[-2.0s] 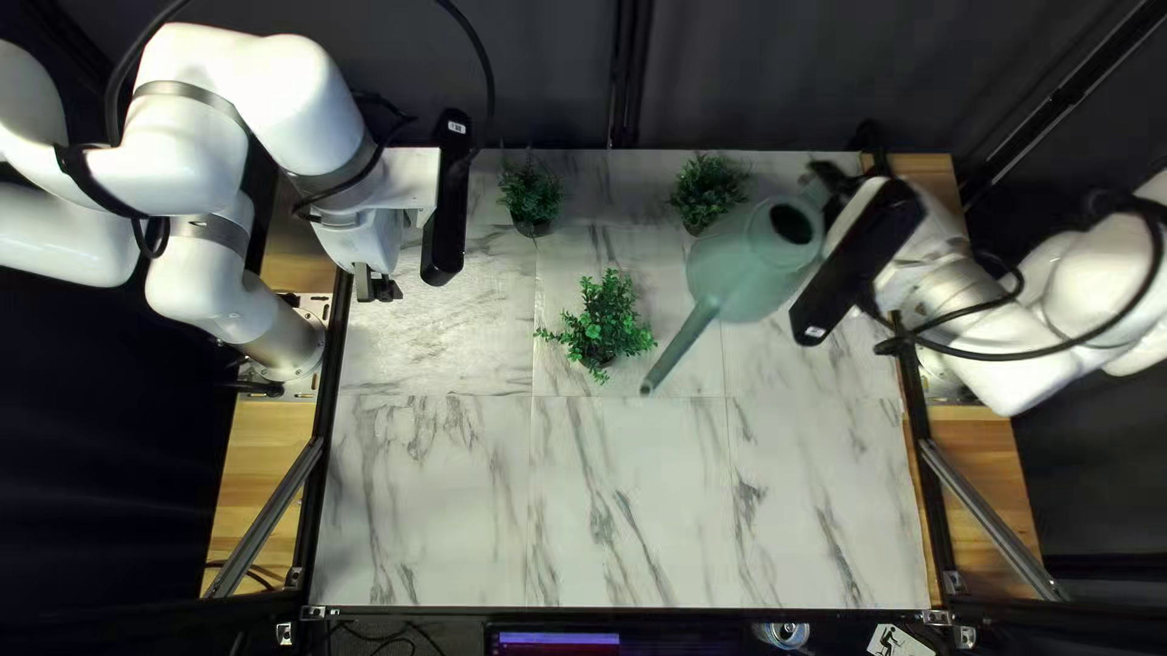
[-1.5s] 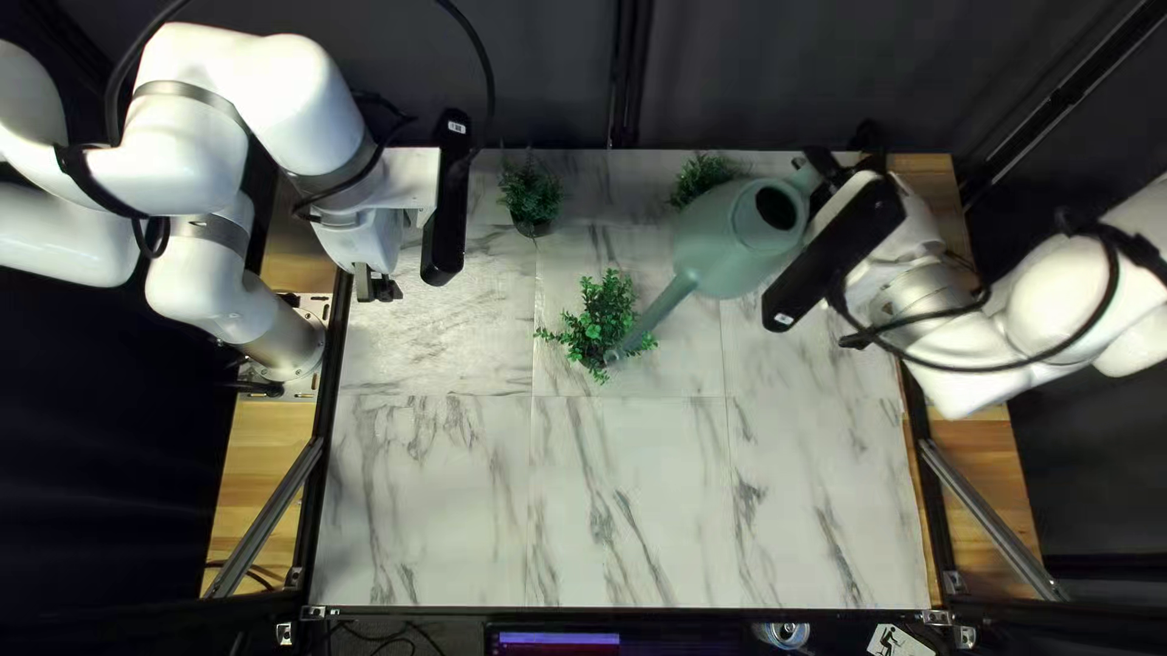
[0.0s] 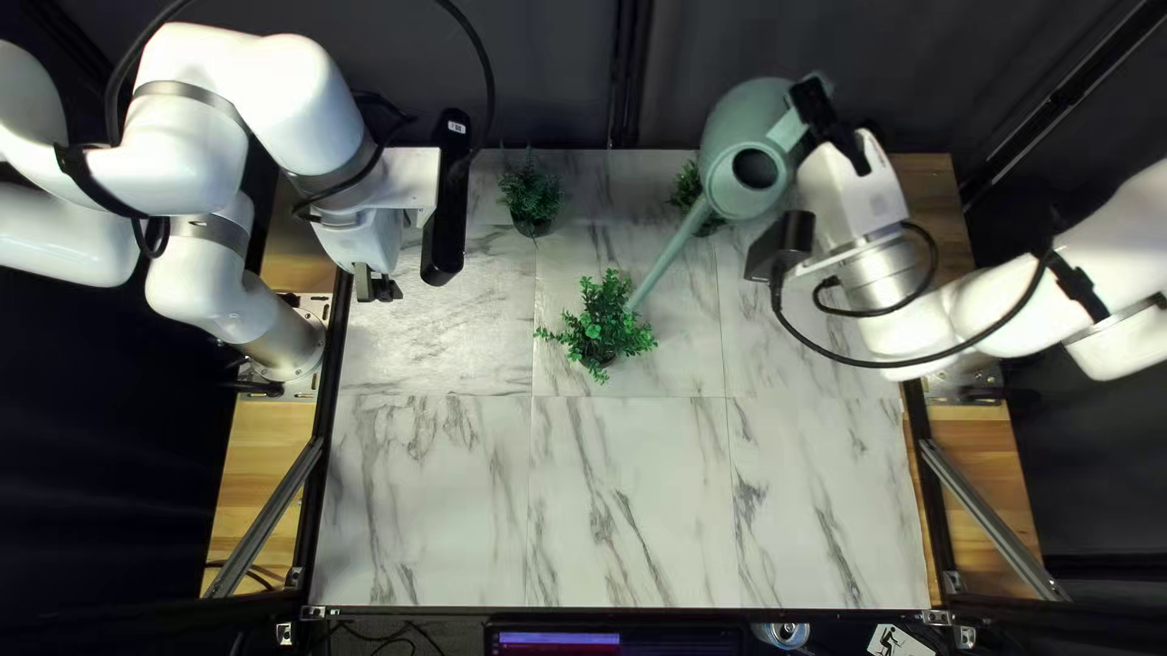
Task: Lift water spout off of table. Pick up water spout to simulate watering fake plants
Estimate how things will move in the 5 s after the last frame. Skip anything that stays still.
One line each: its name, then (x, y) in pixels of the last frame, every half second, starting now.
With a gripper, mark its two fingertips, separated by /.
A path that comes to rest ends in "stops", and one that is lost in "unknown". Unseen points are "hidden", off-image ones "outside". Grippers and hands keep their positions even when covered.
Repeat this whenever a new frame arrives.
green watering can: (748, 153) (730, 149) (716, 147) (714, 149) (717, 155) (720, 180) (717, 222) (700, 286) (685, 286) (692, 225) (705, 198)
robot's right gripper: (800, 88)/(800, 88) (773, 74)/(773, 74) (757, 110)/(757, 110) (757, 113)/(757, 113) (755, 113)/(755, 113) (760, 112)/(760, 112) (773, 151)/(773, 151) (740, 192)/(740, 192) (719, 194)/(719, 194) (745, 114)/(745, 114) (791, 121)/(791, 121)

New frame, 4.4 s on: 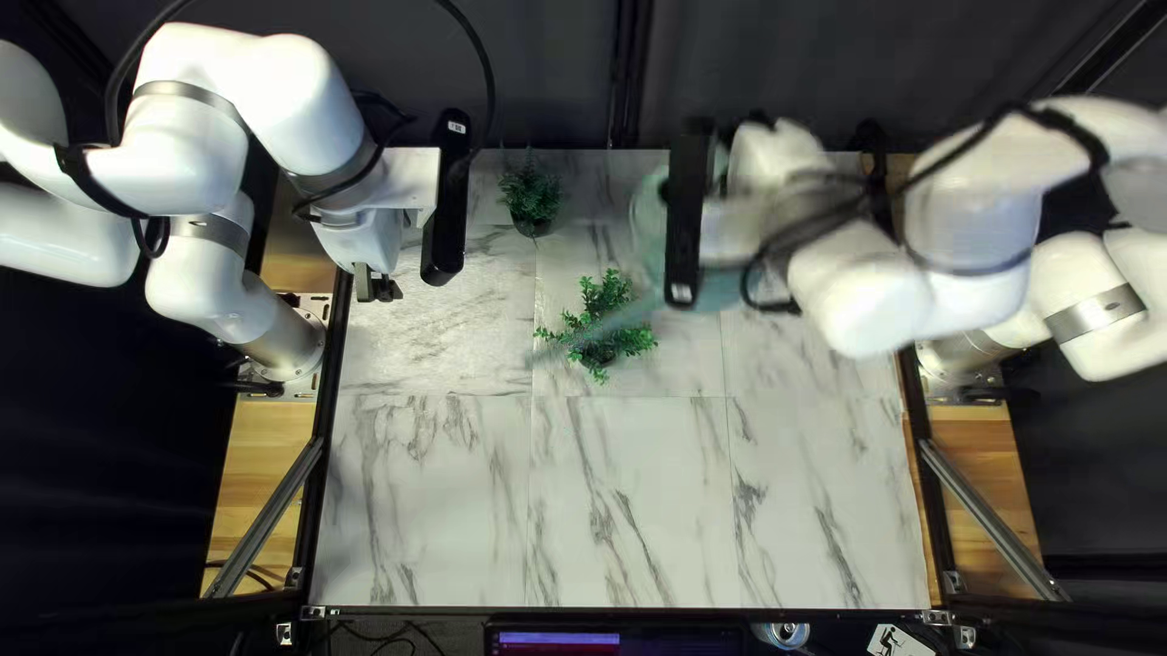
green watering can: (689, 241) (702, 199) (726, 184) (758, 160) (776, 137) (762, 116) (748, 103) (740, 103) (734, 110) (722, 107) (720, 105)
robot's right gripper: (733, 136)/(733, 136) (789, 120)/(789, 120) (808, 107)/(808, 107) (838, 90)/(838, 90) (873, 87)/(873, 87) (849, 63)/(849, 63) (816, 47)/(816, 47) (811, 53)/(811, 53) (794, 59)/(794, 59) (780, 63)/(780, 63) (781, 66)/(781, 66)

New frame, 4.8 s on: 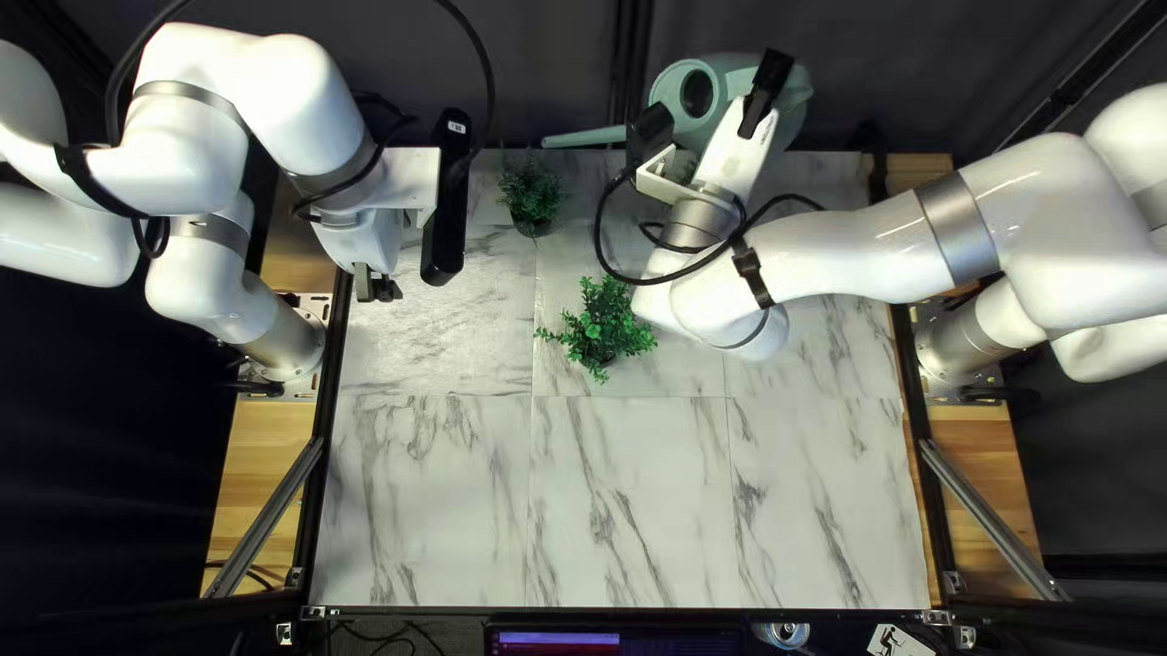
green watering can: (718, 106) (724, 104) (724, 111) (723, 109) (725, 117) (731, 139) (759, 146) (827, 120) (895, 109) (925, 106) (945, 102)
robot's right gripper: (780, 64)/(780, 64) (782, 67)/(782, 67) (782, 67)/(782, 67) (779, 66)/(779, 66) (779, 60)/(779, 60) (769, 65)/(769, 65) (809, 62)/(809, 62) (910, 18)/(910, 18) (994, 35)/(994, 35) (1025, 28)/(1025, 28) (1066, 16)/(1066, 16)

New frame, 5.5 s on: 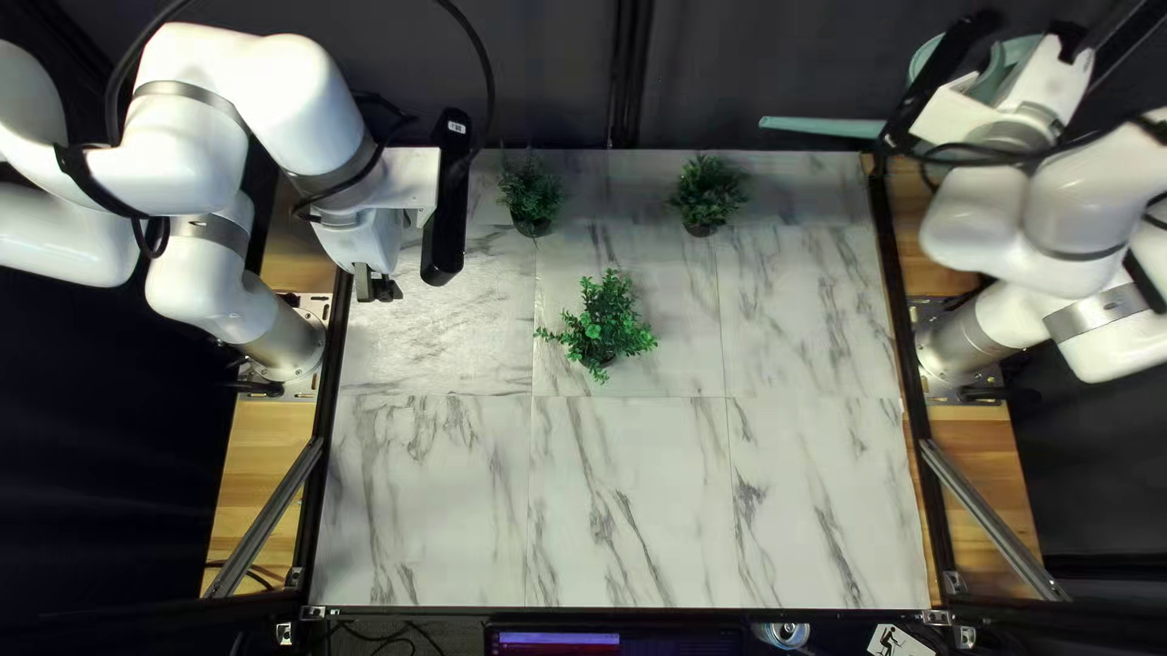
green watering can: (966, 98) (951, 115) (946, 153) (933, 152) (922, 154) (910, 157) (912, 155) (917, 153) (919, 153) (912, 160) (902, 174)
robot's right gripper: (1062, 38)/(1062, 38) (1042, 63)/(1042, 63) (1024, 99)/(1024, 99) (995, 95)/(995, 95) (988, 99)/(988, 99) (969, 105)/(969, 105) stops

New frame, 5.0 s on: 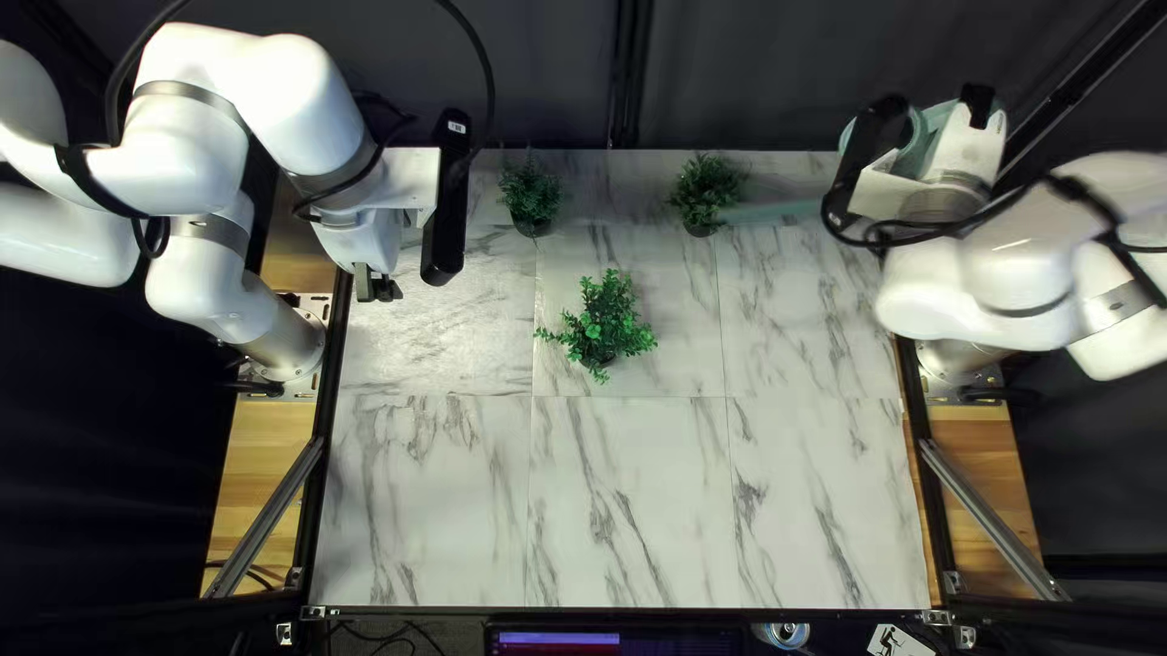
green watering can: (904, 168) (869, 247) (830, 319) (776, 373) (718, 403) (676, 377) (676, 403) (678, 416) (673, 420) (690, 398) (717, 367)
robot's right gripper: (974, 100)/(974, 100) (918, 154)/(918, 154) (860, 212)/(860, 212) (804, 276)/(804, 276) (751, 315)/(751, 315) (710, 291)/(710, 291) (704, 330)/(704, 330) (705, 337)/(705, 337) (704, 368)/(717, 316) (734, 349)/(738, 295) (806, 230)/(774, 169)

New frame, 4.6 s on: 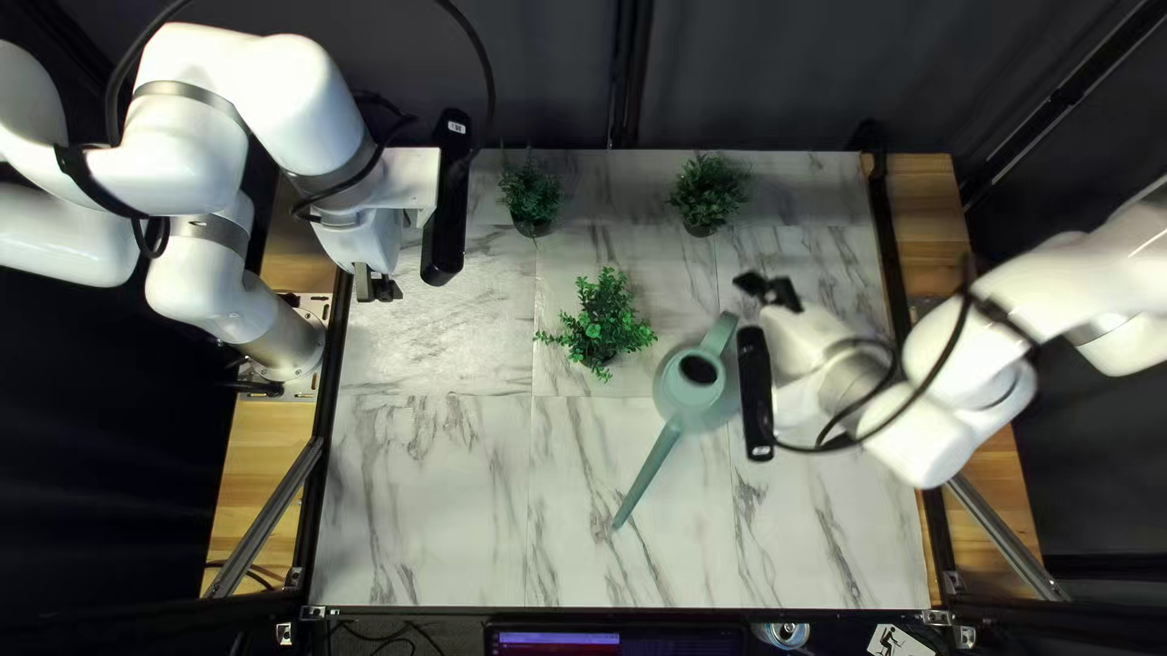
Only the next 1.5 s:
green watering can: (697, 390) (724, 359) stops
robot's right gripper: (753, 327)/(748, 272) (810, 218)/(771, 160) (876, 124)/(834, 60) (896, 124)/(853, 60)

